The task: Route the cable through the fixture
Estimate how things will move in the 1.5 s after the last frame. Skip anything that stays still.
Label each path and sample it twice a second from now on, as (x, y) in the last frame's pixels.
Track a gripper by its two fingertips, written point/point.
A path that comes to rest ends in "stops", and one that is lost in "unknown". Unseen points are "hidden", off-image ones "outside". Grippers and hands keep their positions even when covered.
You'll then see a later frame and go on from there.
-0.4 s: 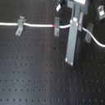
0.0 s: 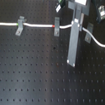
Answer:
white cable: (54, 26) (55, 24) (56, 24) (55, 26)
robot gripper: (79, 29)/(81, 31) (82, 22)/(83, 24) (87, 20)/(87, 22) (83, 21)/(83, 23)

